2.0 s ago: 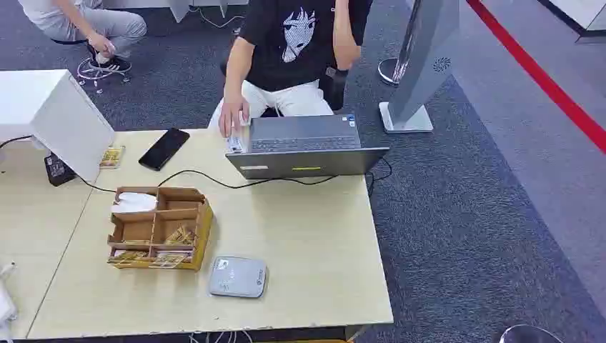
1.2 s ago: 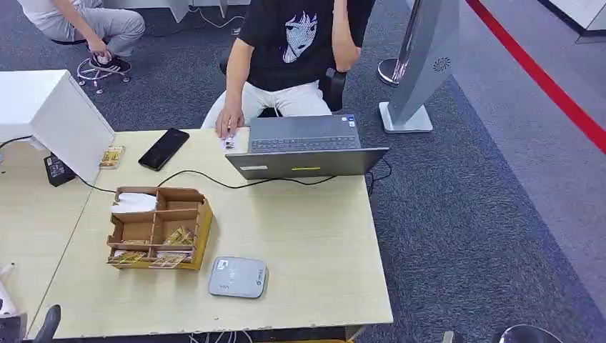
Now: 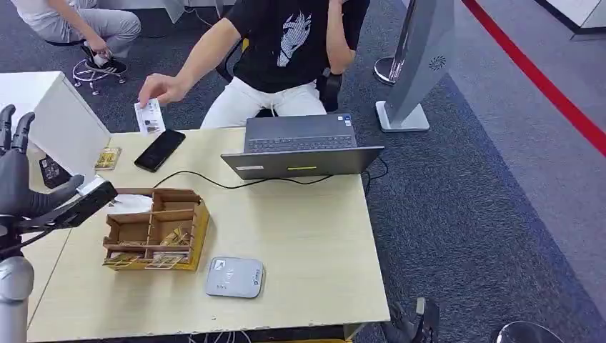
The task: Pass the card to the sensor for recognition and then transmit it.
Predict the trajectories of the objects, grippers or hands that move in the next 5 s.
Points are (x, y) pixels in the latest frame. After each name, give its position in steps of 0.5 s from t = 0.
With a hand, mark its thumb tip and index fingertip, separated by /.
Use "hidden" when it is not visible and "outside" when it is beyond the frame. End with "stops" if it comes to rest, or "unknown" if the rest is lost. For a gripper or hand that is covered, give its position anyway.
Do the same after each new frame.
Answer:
white ID card: (150, 117) (76, 134) (59, 146) (65, 154) (113, 181) (195, 232) (213, 258) (209, 265) (207, 263) (205, 261) (187, 243)
left robot hand: (80, 177)/(32, 115) (65, 166)/(39, 96) (56, 154)/(44, 141) (62, 166)/(51, 151) (110, 193)/(98, 185) (189, 244)/(179, 235) (208, 268)/(199, 258) (205, 275)/(195, 265) (203, 274)/(192, 263) (202, 271)/(192, 261) (185, 253)/(175, 242)
right robot hand: (399, 305)/(388, 294) (395, 298)/(383, 283) (392, 297)/(382, 276) (393, 297)/(382, 277) (394, 297)/(383, 277) (396, 297)/(384, 277) (398, 297)/(386, 277) (398, 296)/(386, 276) (397, 295)/(386, 275) (396, 293)/(385, 274) (394, 290)/(384, 272)
human hand (person in black shirt) on the left: (157, 101)/(141, 107) (124, 126)/(76, 120) (92, 138)/(69, 152) (172, 123)/(160, 129) (244, 123)/(236, 130) outside outside outside outside (274, 86)/(271, 94) (244, 102)/(241, 110)

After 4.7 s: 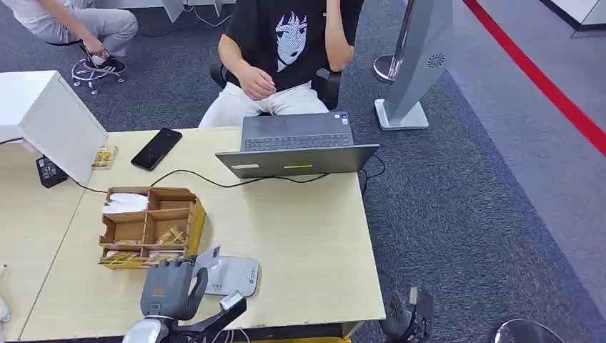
white ID card: (205, 261) (175, 232) (144, 202) (113, 173) (146, 167) (180, 161) (207, 155) stops
left robot hand: (203, 270)/(193, 260) (173, 241)/(162, 231) (143, 212)/(131, 202) (113, 183)/(100, 172) (111, 210)/(94, 182) (109, 236)/(87, 191) (116, 267)/(95, 207) (144, 303)/(143, 247) (134, 289)/(128, 241) (136, 271)/(134, 216) (141, 284)/(143, 229)
human hand (person in black shirt) on the left: (274, 86)/(271, 94) (225, 112)/(221, 120) (176, 137)/(171, 147) (128, 163)/(121, 173) (163, 154)/(154, 164) (198, 145)/(187, 154) (226, 138)/(214, 147) outside outside outside outside

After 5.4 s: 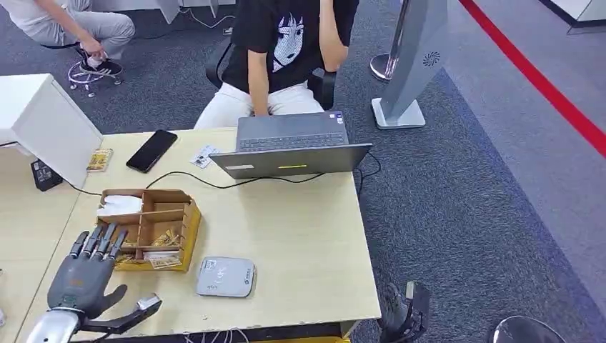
left robot hand: (125, 287)/(126, 231) (112, 280)/(106, 224) (103, 281)/(94, 225) (102, 279)/(89, 224) (109, 273)/(96, 233) (101, 268)/(93, 250) (55, 228)/(44, 216) (60, 237)/(44, 198) (82, 281)/(68, 223) (82, 317)/(77, 258) (101, 299)/(92, 243)
human hand (person in black shirt) on the left: outside outside outside (227, 132)/(217, 141) (154, 162)/(136, 174) (152, 173)/(132, 189) stops

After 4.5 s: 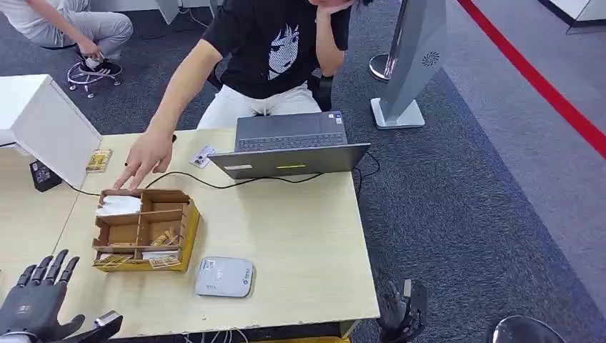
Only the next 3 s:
small clear case with yellow contents: (115, 261) (115, 261) (115, 261) (115, 254) (99, 235) (59, 207) (32, 189)
small clear case with yellow contents: (164, 262) (163, 262) (163, 262) (163, 262) (161, 273) hidden hidden
left robot hand: (82, 317)/(77, 258) (101, 299)/(92, 243) (120, 281)/(107, 228) (122, 264)/(116, 245) (102, 241)/(95, 226) (65, 214)/(56, 201) (40, 196)/(30, 185)
human hand (person in black shirt) on the left: (155, 171)/(131, 190) (155, 172)/(130, 190) (155, 172)/(129, 190) (154, 172)/(128, 190) (154, 172)/(129, 189) (126, 172)/(99, 186) (105, 172)/(77, 184)

